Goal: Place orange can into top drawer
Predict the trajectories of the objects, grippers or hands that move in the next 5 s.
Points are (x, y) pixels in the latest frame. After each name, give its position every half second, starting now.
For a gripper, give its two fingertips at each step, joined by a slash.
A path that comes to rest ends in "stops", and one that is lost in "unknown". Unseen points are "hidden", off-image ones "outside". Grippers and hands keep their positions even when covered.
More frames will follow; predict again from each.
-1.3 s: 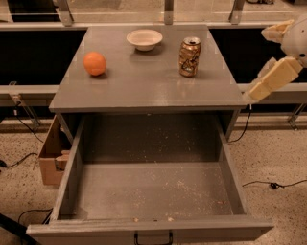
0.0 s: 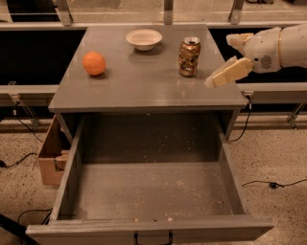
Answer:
orange soda can: (189, 56) (189, 56) (189, 56) (189, 56) (189, 56) (189, 56) (191, 54) (192, 50) (194, 48) (196, 47) (192, 51)
robot gripper with yellow fingers: (208, 83)/(228, 39) (198, 74)/(222, 38) (189, 66)/(216, 37) (181, 60)/(209, 36) (177, 59)/(201, 37) (175, 59)/(192, 42) (177, 55)/(190, 45) (180, 50)/(191, 42) (181, 49)/(191, 39) (182, 49)/(192, 37) (177, 53)/(188, 40)

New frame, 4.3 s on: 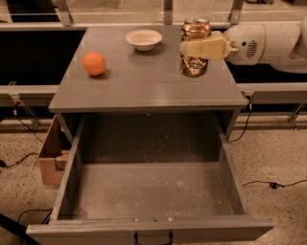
orange soda can: (195, 48) (194, 49) (188, 55) (178, 79) (164, 117) (140, 146) (124, 162) (121, 162) (120, 157) (119, 158) (119, 163)
robot gripper with yellow fingers: (181, 48)/(192, 38) (180, 51)/(190, 39) (173, 57)/(183, 44) (164, 83)/(174, 67) (150, 121)/(161, 103) (126, 149)/(137, 134) (111, 165)/(121, 151) (109, 165)/(119, 151) (109, 161)/(119, 146) (106, 164)/(117, 146) (106, 173)/(121, 141)

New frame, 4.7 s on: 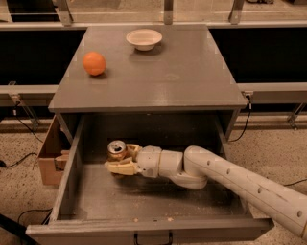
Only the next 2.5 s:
orange soda can: (118, 158) (120, 165) stops
robot gripper with yellow fingers: (105, 165)/(117, 146) (106, 178)/(123, 139) (106, 182)/(125, 137) (115, 195)/(128, 139) (131, 183)/(144, 122) (151, 160)/(166, 94)

